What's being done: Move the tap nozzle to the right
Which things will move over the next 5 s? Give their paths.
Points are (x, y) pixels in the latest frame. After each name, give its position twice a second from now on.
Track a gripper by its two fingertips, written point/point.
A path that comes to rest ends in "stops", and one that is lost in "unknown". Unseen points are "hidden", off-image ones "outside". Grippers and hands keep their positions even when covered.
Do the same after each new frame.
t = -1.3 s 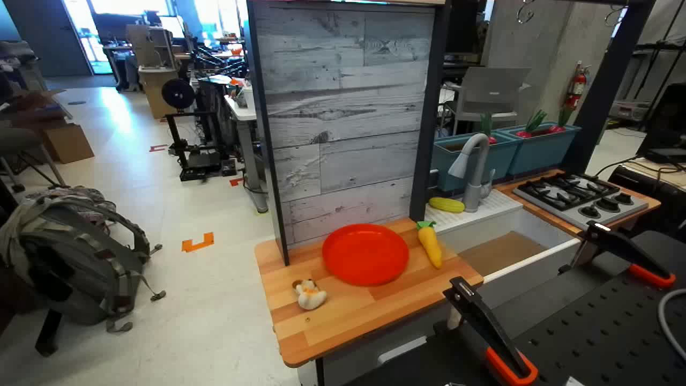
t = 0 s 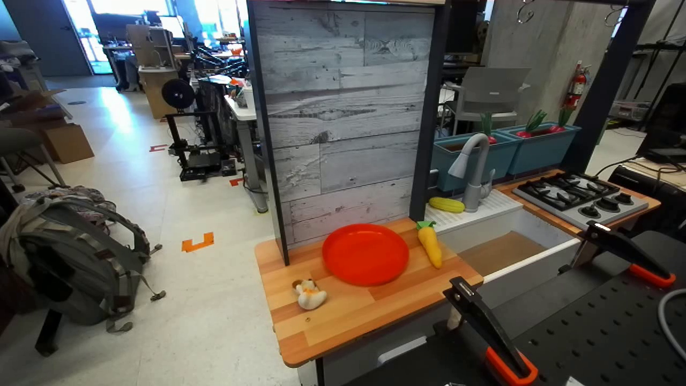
black robot gripper: outside outside outside outside outside (514, 71)/(572, 71) (490, 112)/(546, 116) (474, 122)/(524, 131) (458, 131)/(503, 145) (456, 139)/(491, 152) (459, 146)/(482, 155)

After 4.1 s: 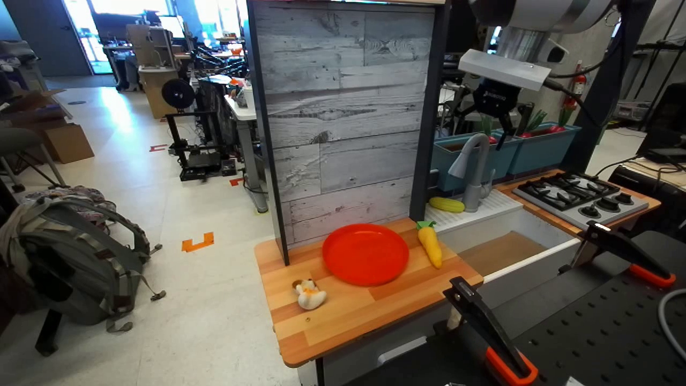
gray toy faucet: (471, 169) (471, 170) (471, 170) (473, 171) (478, 174) (481, 175) (484, 173) stops
black robot gripper: (453, 134)/(497, 149) (457, 141)/(489, 152) (460, 148)/(480, 156) (465, 154)/(475, 159) (475, 158)/(486, 162) (483, 159)/(495, 163) (492, 160)/(505, 163) (499, 157)/(514, 158) (502, 138)/(525, 140) (506, 118)/(536, 122) (508, 104)/(544, 108)

